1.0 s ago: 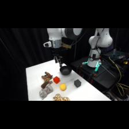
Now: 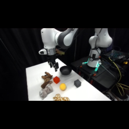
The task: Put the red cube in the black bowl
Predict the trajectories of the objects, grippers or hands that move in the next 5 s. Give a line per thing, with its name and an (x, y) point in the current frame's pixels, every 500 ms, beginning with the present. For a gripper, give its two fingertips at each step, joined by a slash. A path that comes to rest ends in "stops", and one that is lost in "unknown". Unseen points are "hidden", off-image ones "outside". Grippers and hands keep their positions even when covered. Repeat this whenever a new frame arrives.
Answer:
red cube: (56, 80) (56, 80) (56, 80) (56, 80) (56, 80) (56, 79) (56, 75) (58, 69) (61, 65) (64, 65) (66, 68)
gripper: (52, 68)/(57, 71) (51, 71)/(55, 75) (52, 74)/(57, 78) (55, 77)/(59, 80) (56, 79)/(60, 82) (56, 80)/(58, 82) (56, 75)/(59, 77) (58, 68)/(60, 70) (61, 64)/(63, 66) (64, 65)/(66, 67) (65, 67)/(66, 69)

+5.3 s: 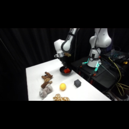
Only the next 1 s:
gripper: (64, 66)/(66, 69) (63, 64)/(65, 67) (62, 56)/(63, 58)

